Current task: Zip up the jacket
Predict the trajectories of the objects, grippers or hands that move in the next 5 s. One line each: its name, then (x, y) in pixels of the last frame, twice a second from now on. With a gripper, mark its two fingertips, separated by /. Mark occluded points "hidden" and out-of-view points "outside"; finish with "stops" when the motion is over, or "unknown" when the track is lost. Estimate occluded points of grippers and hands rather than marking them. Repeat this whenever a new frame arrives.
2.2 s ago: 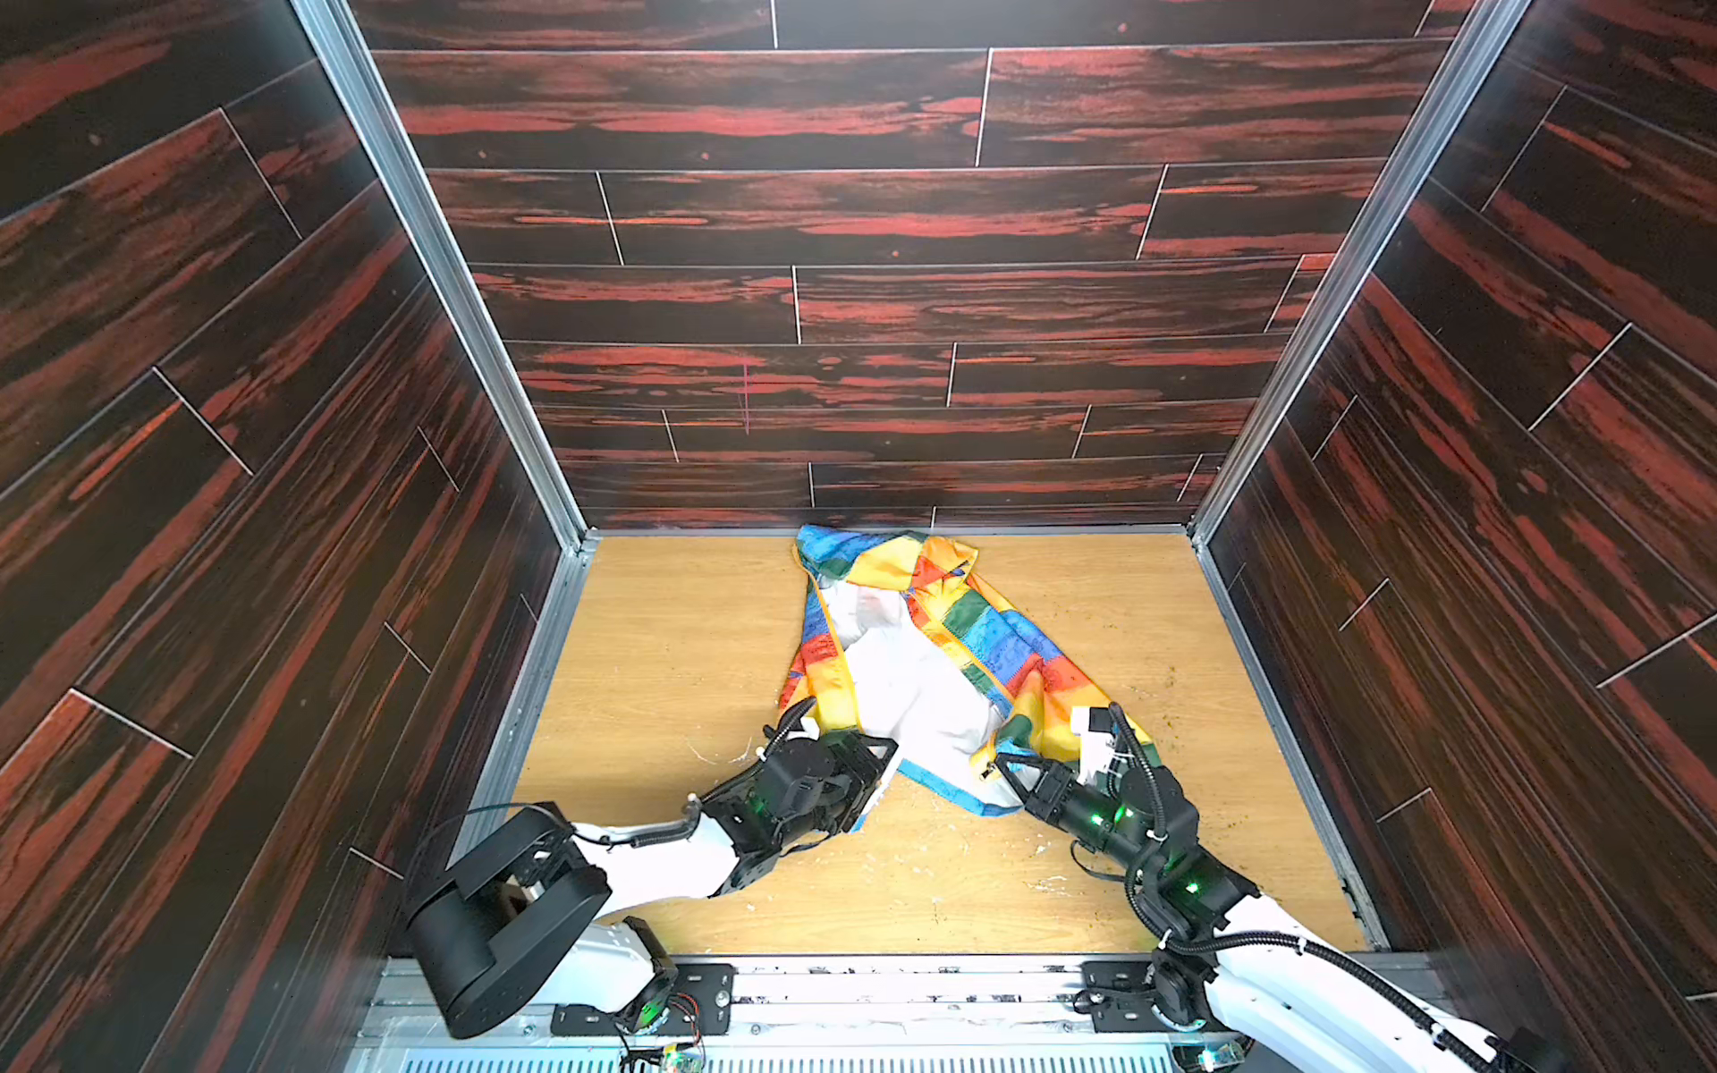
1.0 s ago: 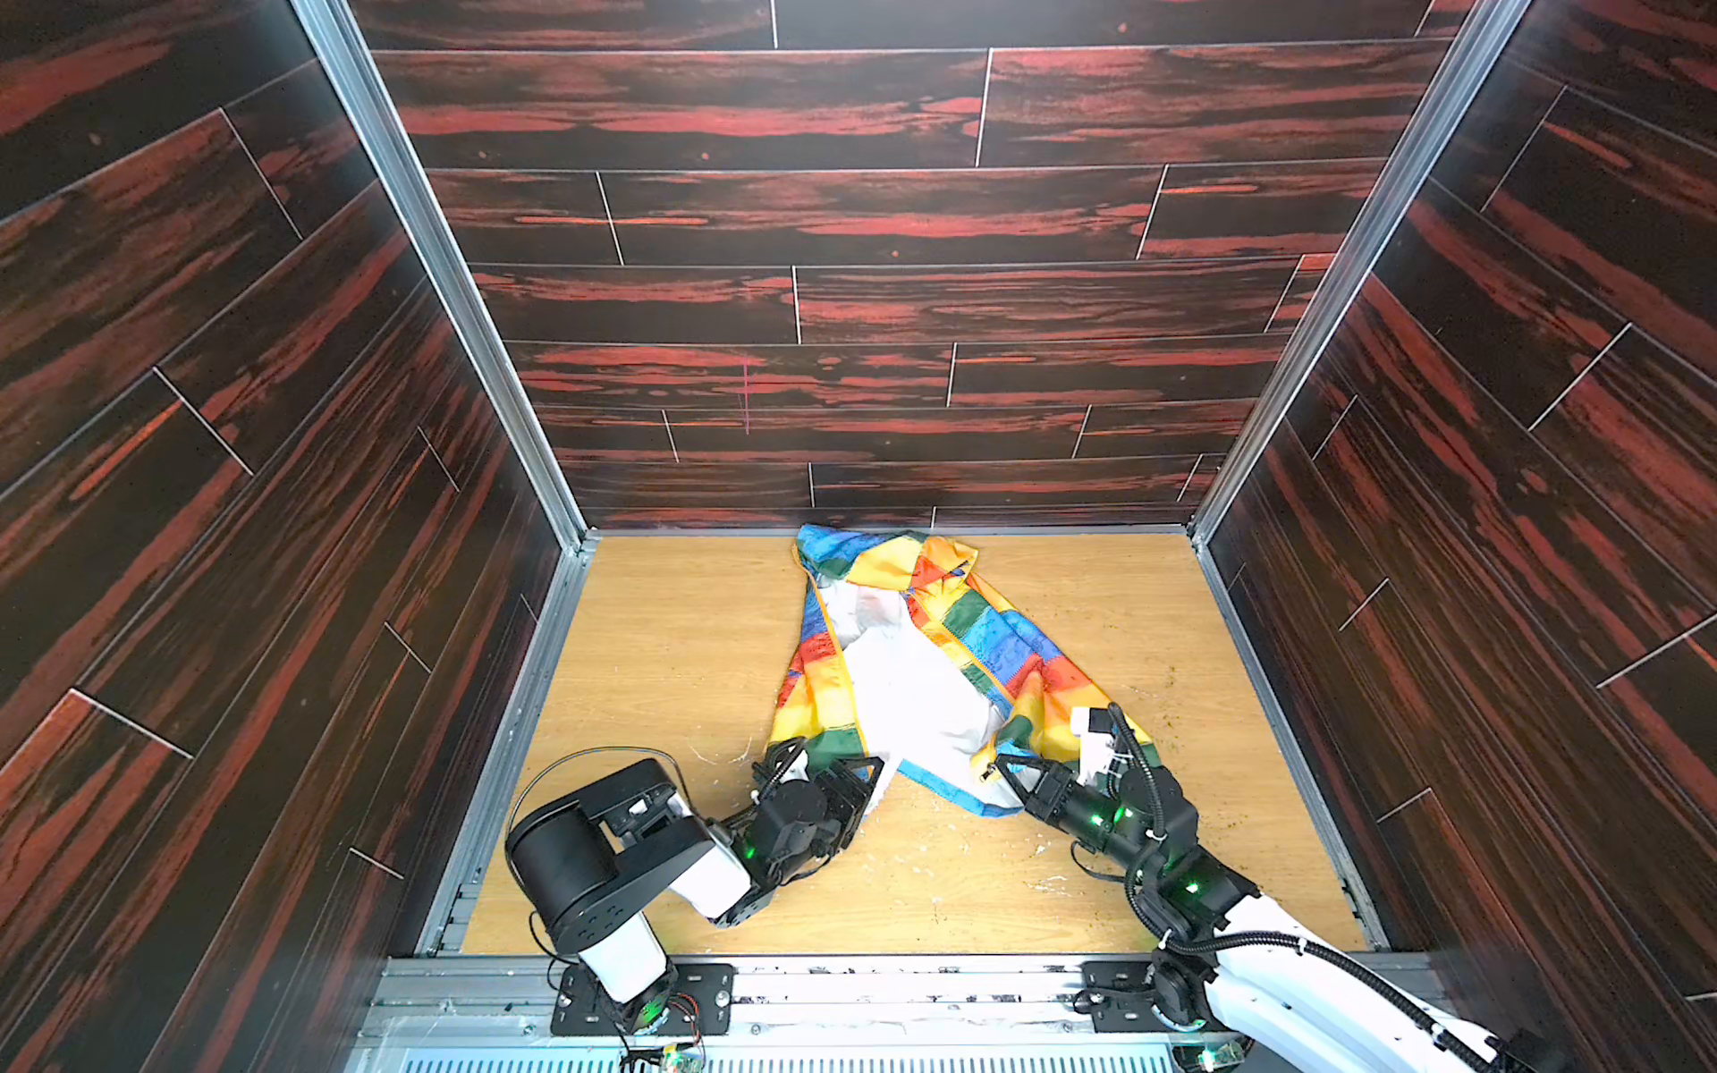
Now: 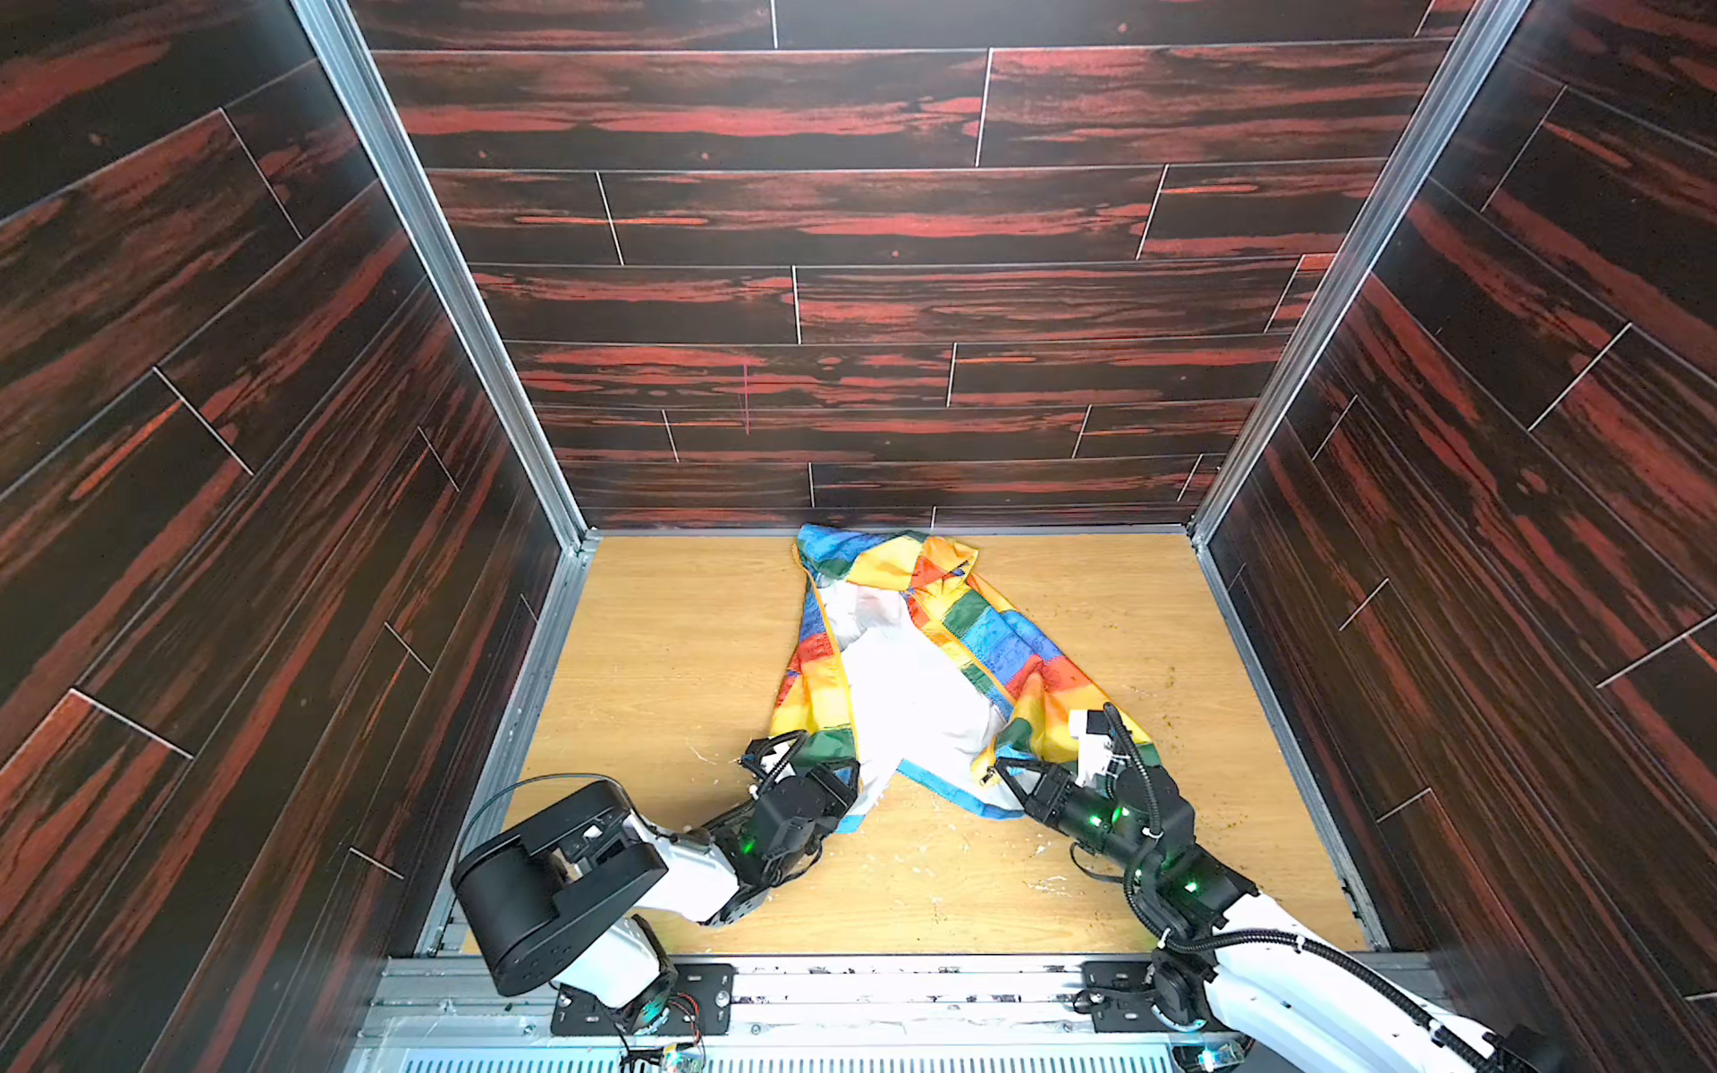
robot's left gripper: (843, 780)/(856, 764) (862, 780)/(868, 772) (868, 781)/(868, 780) (891, 732)/(892, 731) (914, 682)/(915, 682) (940, 636)/(941, 635) (968, 606)/(969, 606) (985, 603)/(985, 603) stops
robot's right gripper: (996, 764)/(997, 764) (998, 763)/(998, 764) (1000, 763)/(1000, 763) (1004, 737)/(1005, 737) (980, 715)/(981, 715) (995, 664)/(995, 663) (1010, 627)/(1010, 627) (1014, 612)/(1014, 612) stops

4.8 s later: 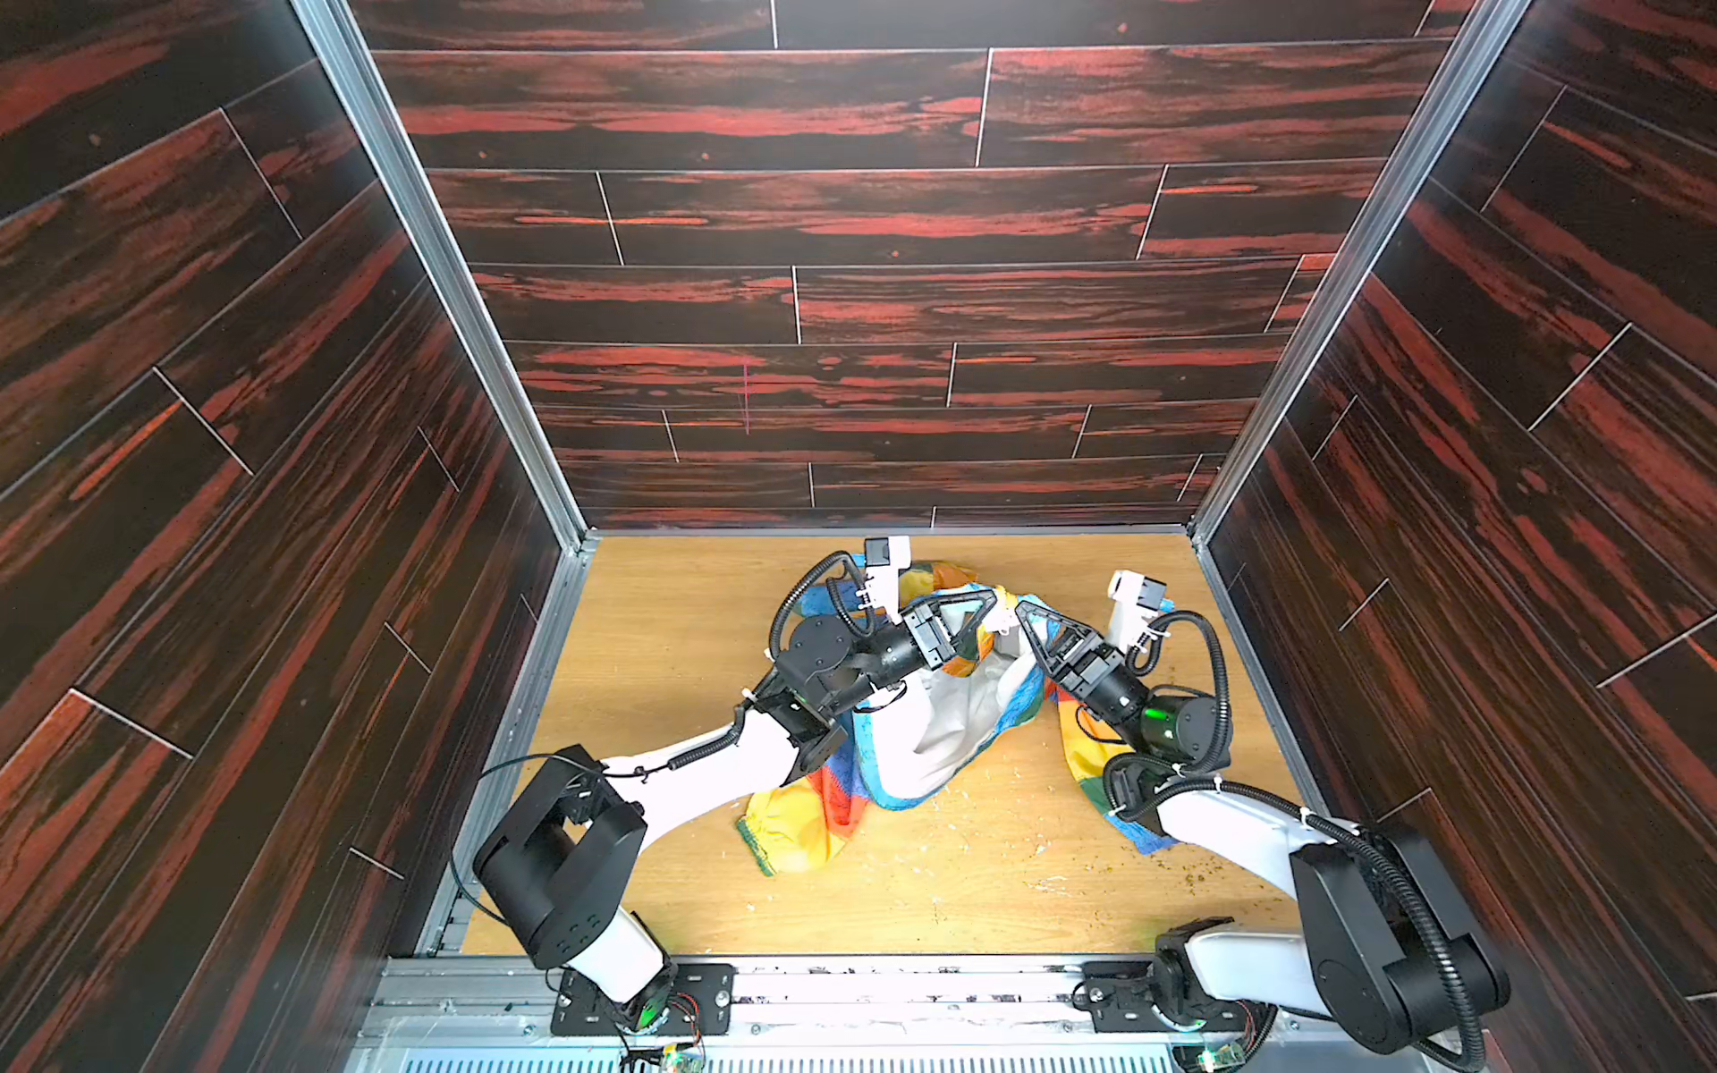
robot's left gripper: (994, 597)/(995, 597) (996, 599)/(997, 598) (993, 589)/(993, 589) (992, 587)/(992, 587) (991, 586)/(992, 586) (988, 585)/(989, 585) (989, 585)/(989, 584) (991, 585)/(991, 585) (989, 594)/(990, 594) (984, 605)/(985, 605) (986, 637)/(987, 637)
robot's right gripper: (1018, 606)/(1018, 605) (1018, 600)/(1018, 600) (1014, 586)/(1014, 586) (1014, 584)/(1013, 584) (1006, 570)/(1006, 570) (1007, 569)/(1007, 569) (1006, 567)/(1005, 566) (1005, 565)/(1005, 565) (1000, 575)/(1000, 576) (993, 589)/(993, 589) (1011, 597)/(1009, 610)

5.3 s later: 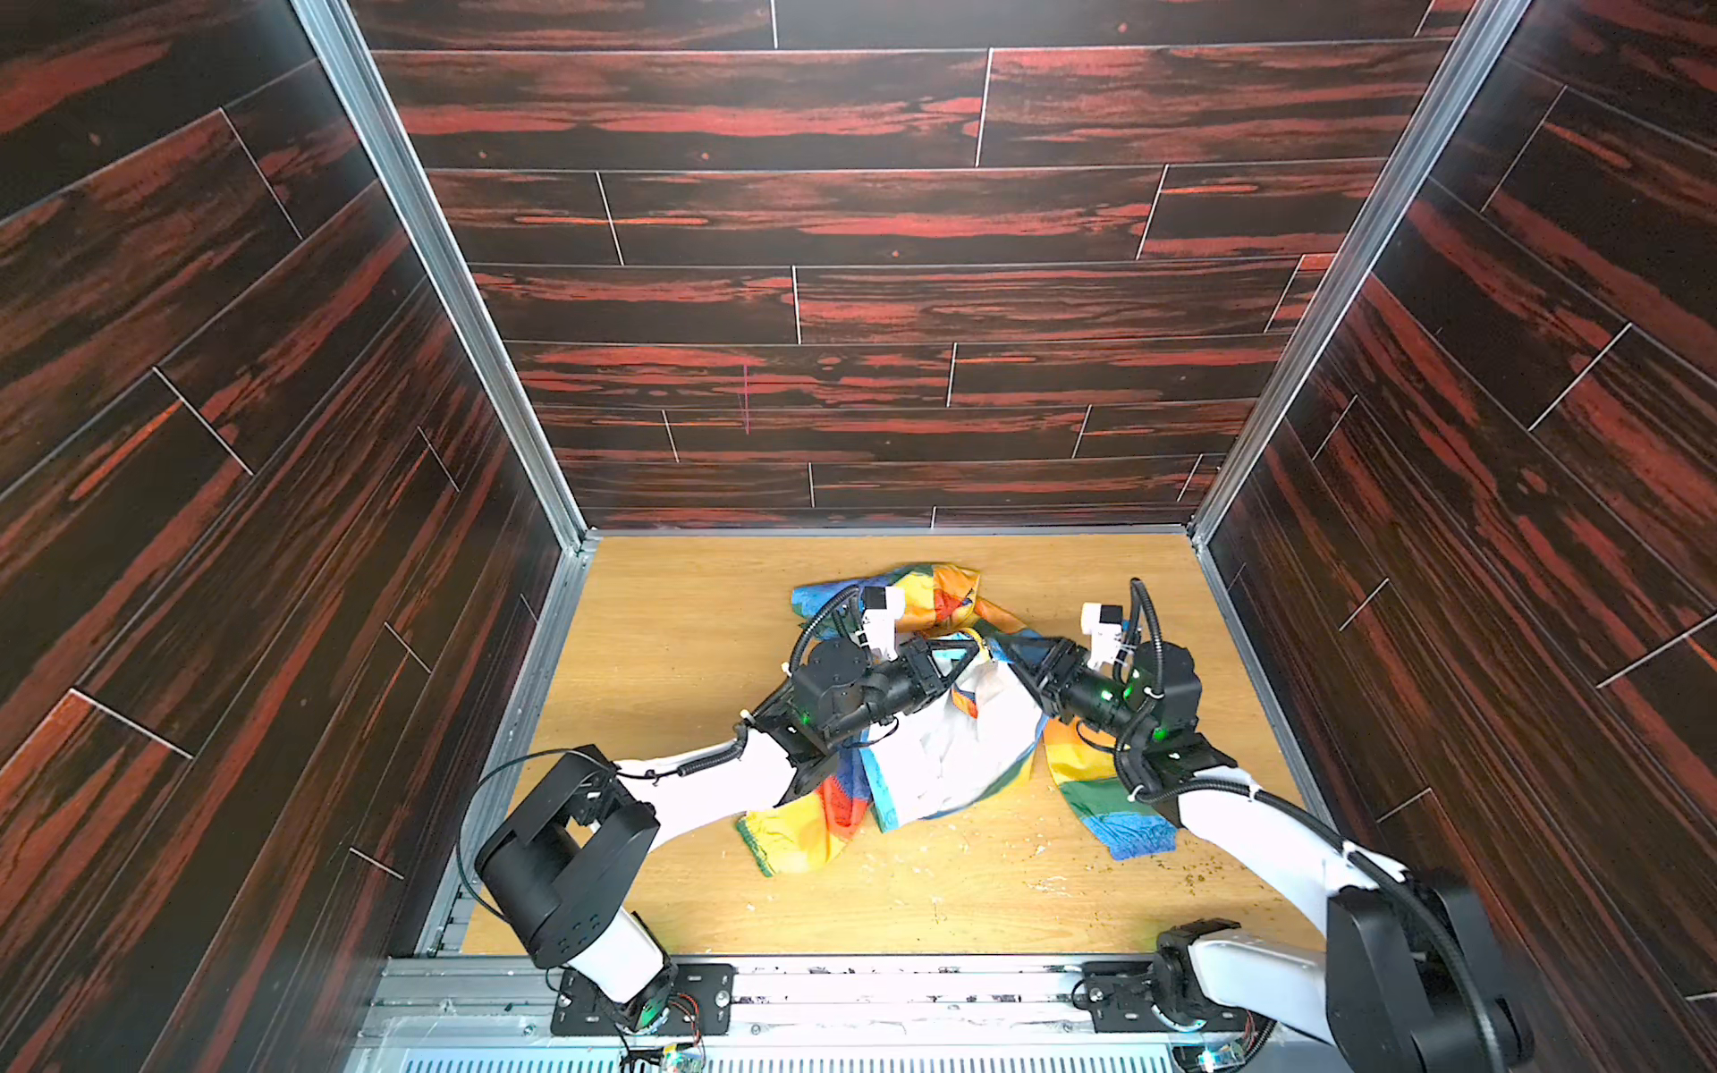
robot's left gripper: (975, 646)/(976, 646) (955, 654)/(956, 653) (948, 685)/(949, 685) (945, 708)/(946, 707) (938, 720)/(939, 719) (938, 724)/(940, 724) (938, 725)/(939, 724) (937, 724)/(938, 724) (937, 723)/(938, 723) (935, 725)/(936, 724) (912, 731)/(946, 714)
robot's right gripper: (1003, 641)/(1010, 660) (1020, 703)/(1037, 710) (994, 698)/(1011, 694) (971, 704)/(981, 696) (956, 734)/(965, 723) (950, 736)/(957, 722) (944, 741)/(950, 730) (946, 736)/(947, 733) (950, 732)/(950, 731) (955, 718)/(956, 718) (944, 726)/(944, 726)

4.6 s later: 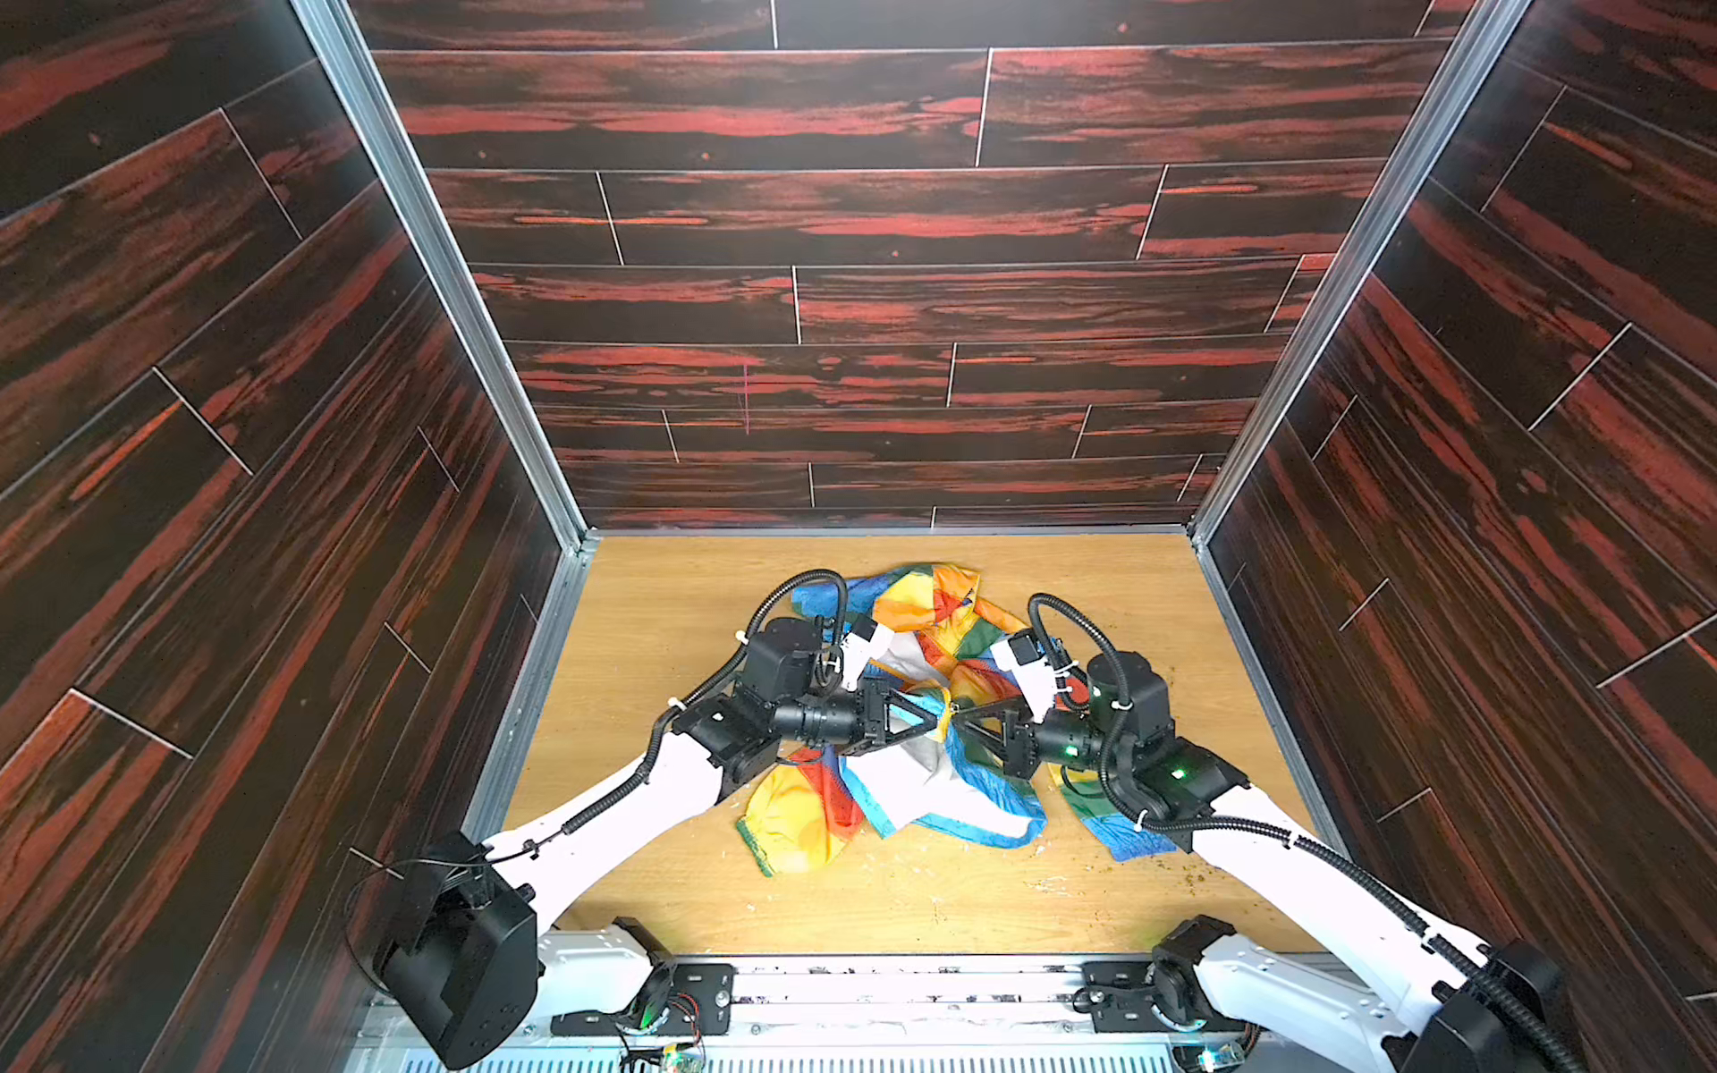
rainbow striped jacket: (950, 719) (950, 719) (950, 719) (950, 719) (950, 719) (956, 721) (962, 722) (963, 723) (959, 723) (943, 703) (928, 643)
robot's left gripper: (935, 725)/(937, 724) (905, 732)/(940, 714) (890, 756)/(922, 724) (931, 749)/(955, 723) (937, 732)/(943, 725) (904, 776)/(906, 775) (887, 810)/(889, 808) (879, 808)/(881, 807) (851, 795)/(853, 793) (788, 707)/(791, 705) (812, 487)/(815, 486)
robot's right gripper: (955, 718)/(956, 718) (943, 727)/(944, 726) (940, 725)/(940, 724) (938, 726)/(938, 725) (939, 724)/(940, 724) (949, 670)/(980, 664) (958, 613)/(1000, 619) (950, 619)/(990, 625) (952, 616)/(956, 617) (1011, 585)/(1011, 586) (1086, 566)/(1087, 566)

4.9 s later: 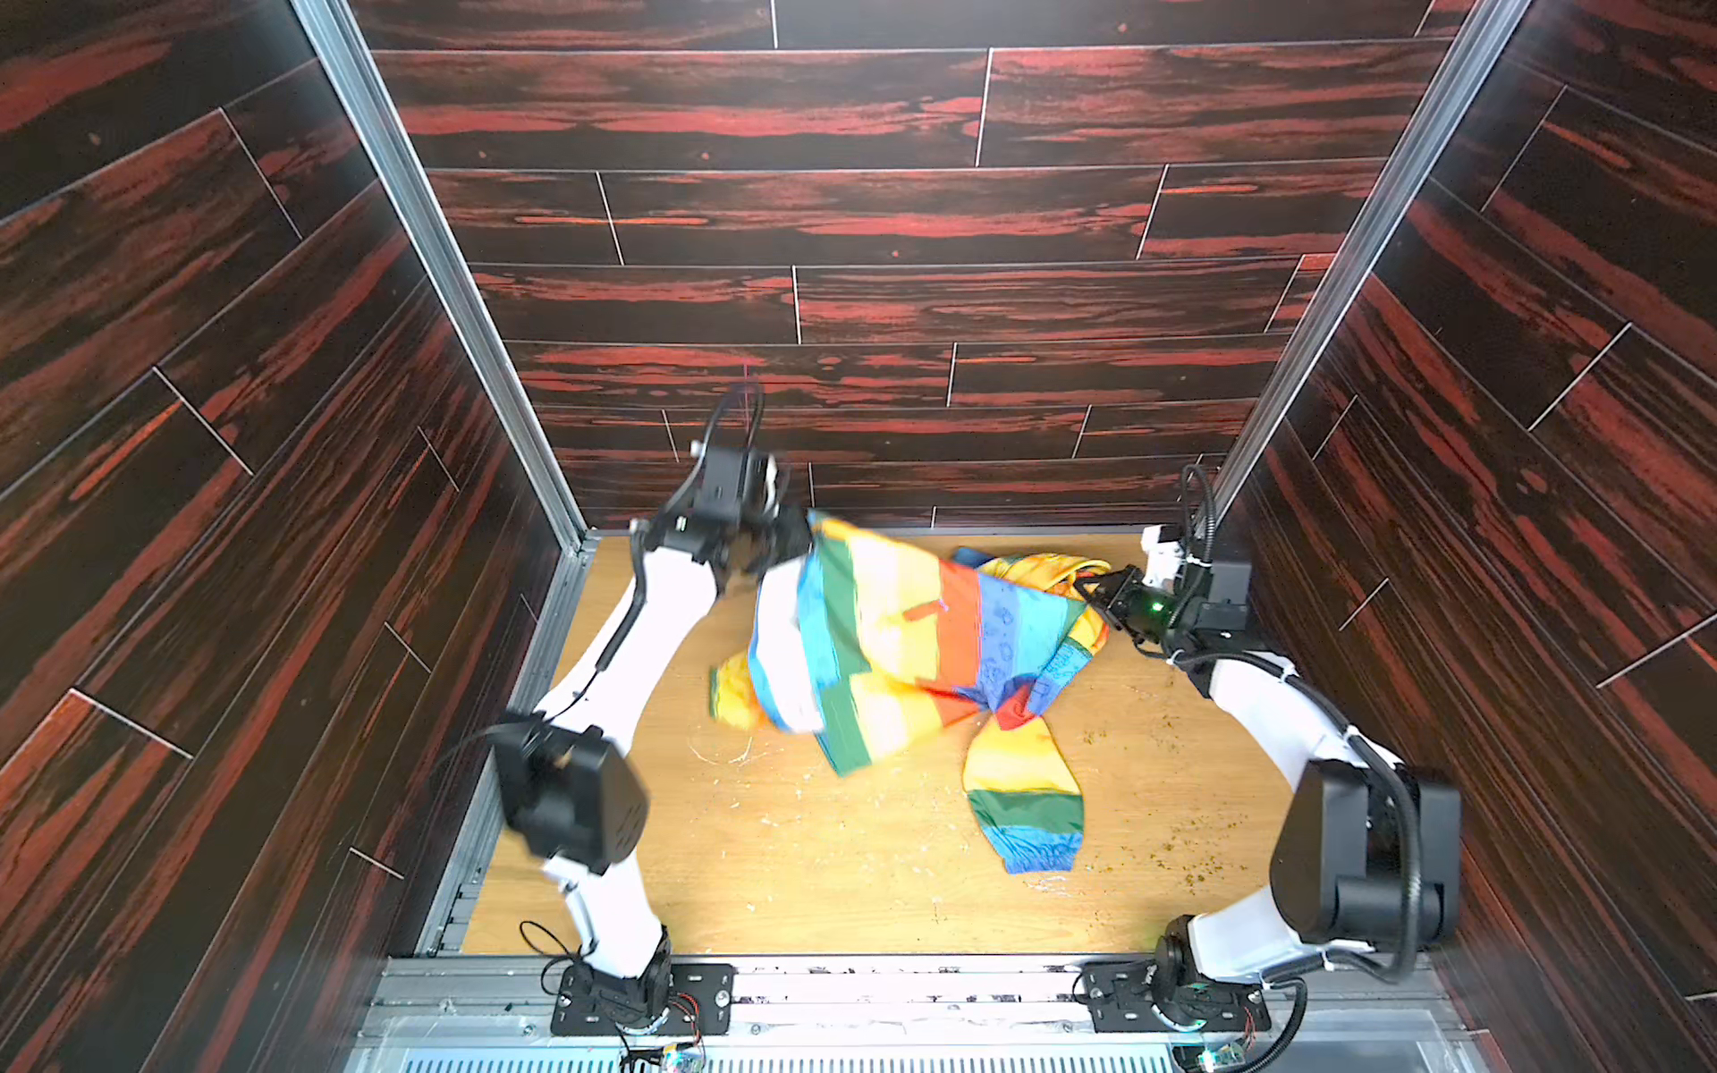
rainbow striped jacket: (926, 665) (936, 555) (963, 668) (952, 680) stops
robot's left gripper: (805, 536)/(807, 535) (812, 445)/(814, 444) (843, 714)/(845, 713) (816, 786)/(819, 785) (815, 781)/(817, 780) (806, 777)/(808, 776) (784, 772)/(786, 771) stops
robot's right gripper: (1079, 581)/(1079, 581) (1103, 520)/(1103, 521) (1088, 707)/(1110, 732) (1073, 650)/(1106, 671) (1004, 655)/(1045, 664) (1080, 664)/(1082, 665) (1190, 657)/(1209, 678) (1091, 618)/(1122, 636) (1042, 716)/(1073, 727) (1072, 705)/(1074, 706) (1112, 664)/(1113, 665)

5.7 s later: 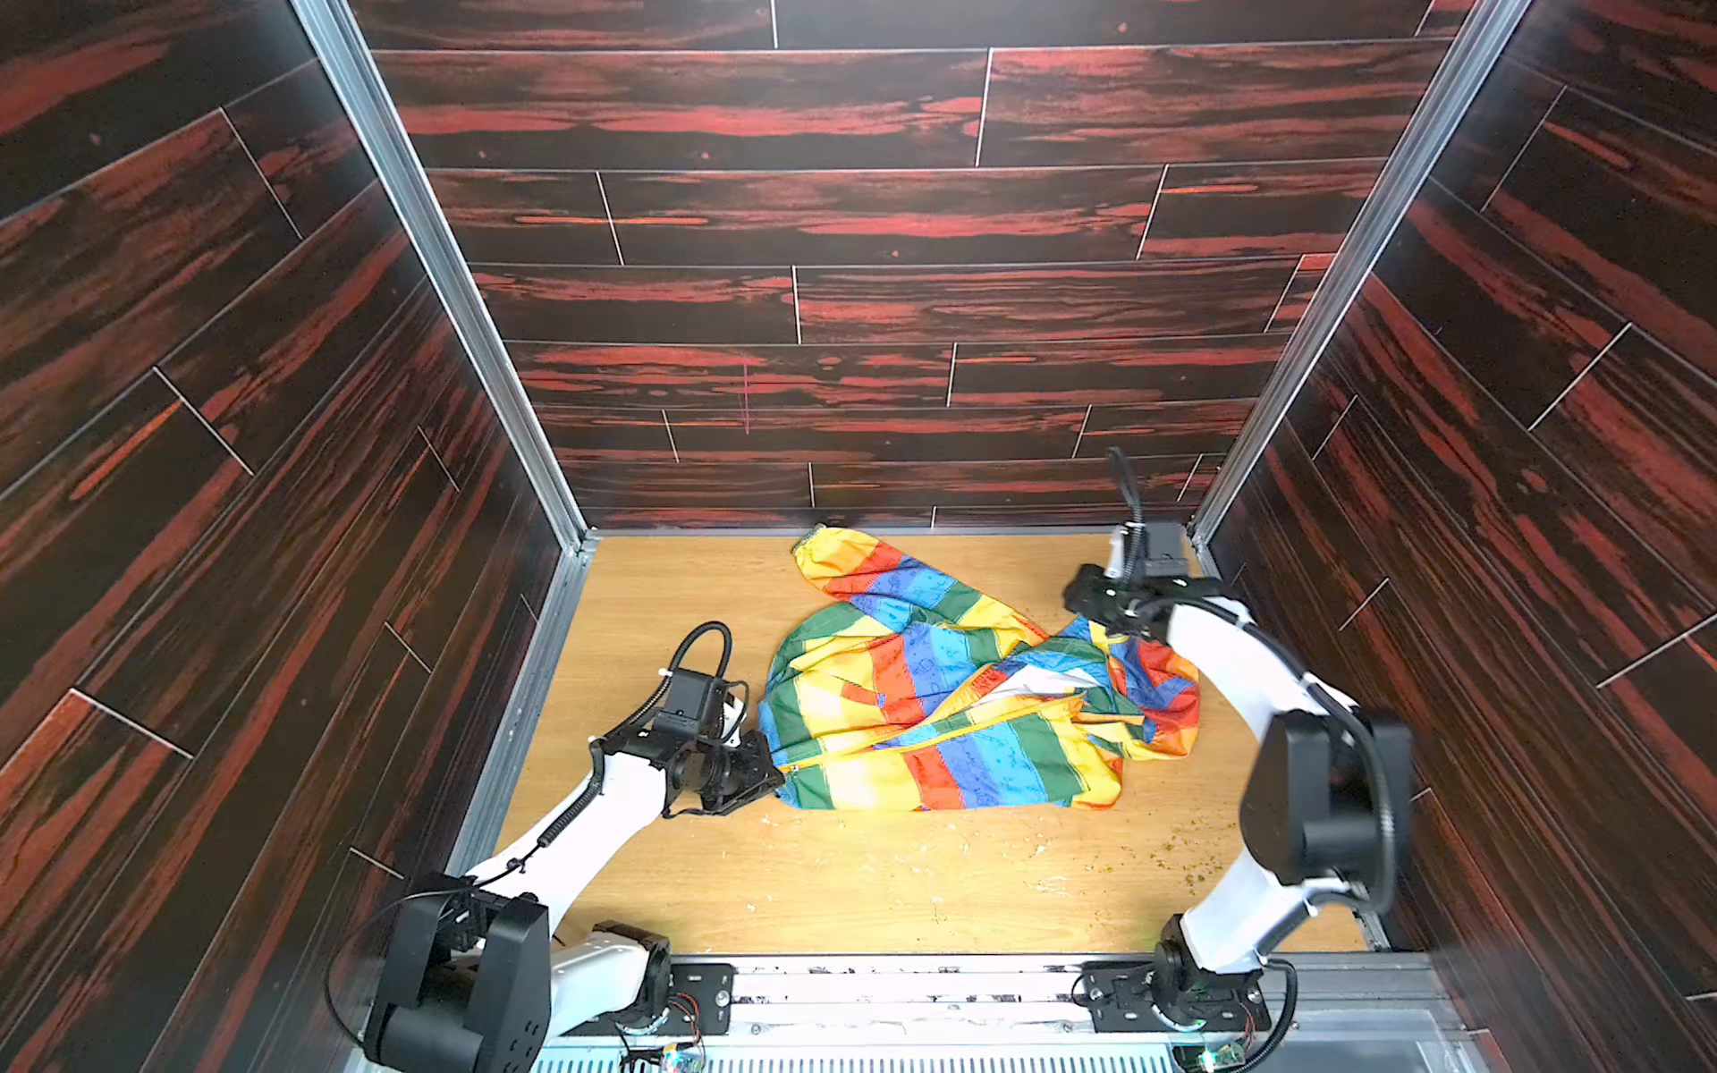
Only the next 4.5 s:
robot's right gripper: (1066, 591)/(1096, 604) (1053, 609)/(1089, 618) (1036, 634)/(1062, 640) (1052, 648)/(1053, 648) (1083, 708)/(1093, 712) (1105, 688)/(1136, 710) (1067, 663)/(1094, 681) (1070, 676)/(1077, 681) (1091, 687)/(1092, 688) (1100, 723)/(1133, 746)

